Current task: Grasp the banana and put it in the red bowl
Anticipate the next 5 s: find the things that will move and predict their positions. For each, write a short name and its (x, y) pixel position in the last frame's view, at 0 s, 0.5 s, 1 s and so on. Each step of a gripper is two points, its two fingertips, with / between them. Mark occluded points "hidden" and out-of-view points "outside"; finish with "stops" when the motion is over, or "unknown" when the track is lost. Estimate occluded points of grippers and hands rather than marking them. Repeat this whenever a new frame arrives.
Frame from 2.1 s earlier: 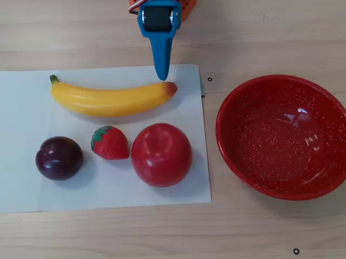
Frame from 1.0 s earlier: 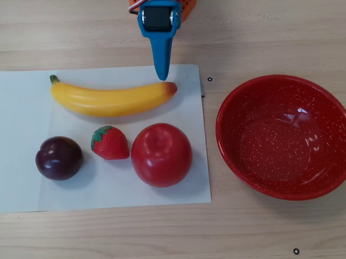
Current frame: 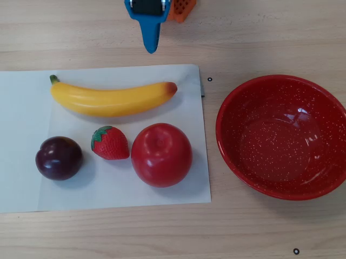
yellow banana: (112, 100) (112, 100) (112, 100) (112, 100) (112, 100) (112, 100) (112, 100) (112, 100) (112, 92) (110, 76) (120, 56)
blue robot gripper: (151, 52)/(152, 49) (135, 60)/(137, 51) (119, 74)/(122, 58) (109, 113)/(114, 77) (115, 122)/(116, 80) (115, 124)/(116, 79) (116, 132)/(116, 82) (116, 130)/(116, 83) (117, 117)/(116, 83) (112, 102)/(114, 66) (124, 85)/(127, 46)

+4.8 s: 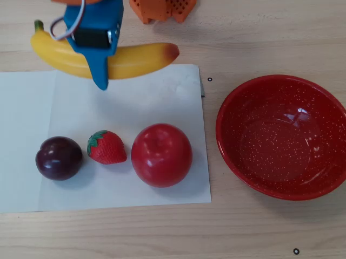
yellow banana: (103, 60) (144, 50) (230, 65) (283, 96) (266, 112) (277, 116) (288, 120) (297, 123) (297, 123) (296, 123) (295, 125)
blue robot gripper: (103, 89)/(107, 51) (156, 80)/(156, 38) (262, 88)/(239, 50) (323, 107)/(289, 78) (305, 124)/(272, 98) (270, 85)/(247, 64) (236, 47)/(222, 30) (205, 21)/(199, 8) (189, 43)/(185, 33) (172, 66)/(171, 58) (160, 84)/(160, 78)

